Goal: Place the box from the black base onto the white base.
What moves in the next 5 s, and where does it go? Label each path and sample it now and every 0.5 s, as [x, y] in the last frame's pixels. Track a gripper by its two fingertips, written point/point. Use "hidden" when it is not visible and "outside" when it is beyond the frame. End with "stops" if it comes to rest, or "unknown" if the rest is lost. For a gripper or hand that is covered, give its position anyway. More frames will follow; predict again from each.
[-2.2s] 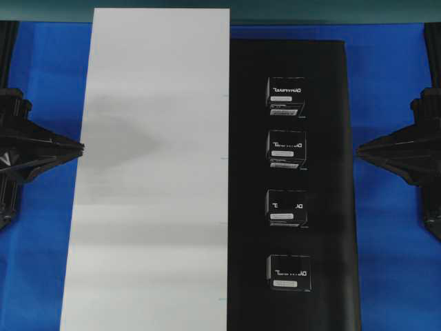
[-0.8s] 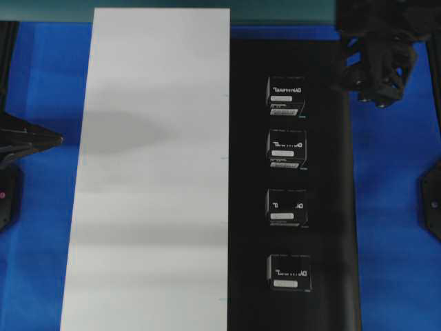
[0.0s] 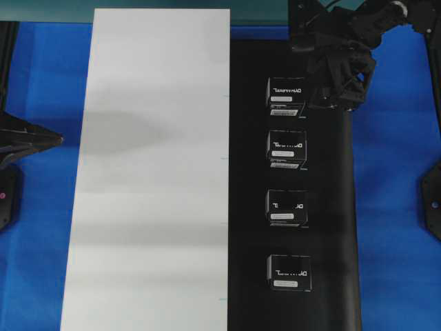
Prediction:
black Dynamixel box: [286, 97] [286, 97] [286, 97] [286, 97] [286, 97] [286, 96] [286, 89] [281, 72] [265, 50] [240, 43] [221, 52]
robot's right gripper: [308, 109]/[306, 66] [302, 110]/[300, 68] [283, 116]/[281, 74] [279, 119]/[279, 77] [280, 122]/[280, 81] [281, 115]/[281, 91] [281, 109]/[282, 84] [288, 97]/[288, 71] [270, 68]/[268, 40] [236, 55]/[234, 26] [219, 71]/[216, 44]

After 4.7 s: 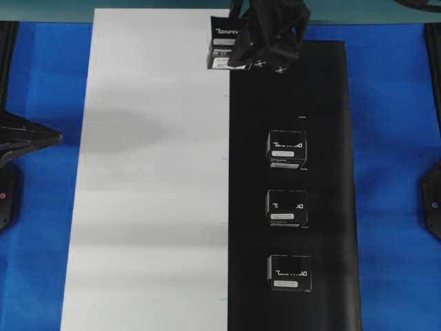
black Dynamixel box: [229, 43] [215, 59] [216, 65] [211, 69] [209, 71] stops
robot's left gripper: [31, 123]/[31, 123] [32, 123]/[32, 123] [32, 123]/[32, 123] [33, 123]/[33, 123] [33, 123]/[33, 123] [37, 126]/[37, 126] [34, 126]/[34, 126] [34, 127]/[34, 127] [36, 128]/[36, 128] [43, 132]/[43, 132] [43, 132]/[43, 132]
robot's right gripper: [229, 61]/[227, 33] [213, 76]/[211, 49] [212, 81]/[212, 56] [207, 87]/[207, 61] [206, 96]/[206, 56] [206, 96]/[206, 49] [254, 91]/[254, 41] [299, 118]/[301, 64] [325, 153]/[327, 100] [333, 169]/[336, 118] [333, 169]/[337, 119]

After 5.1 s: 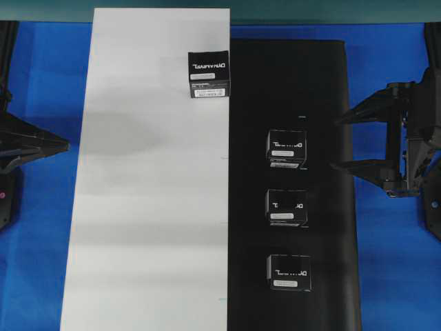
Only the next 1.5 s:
robot's right gripper: [333, 169]/[337, 119] [344, 165]/[348, 112] [348, 163]/[352, 109] [352, 156]/[358, 101]

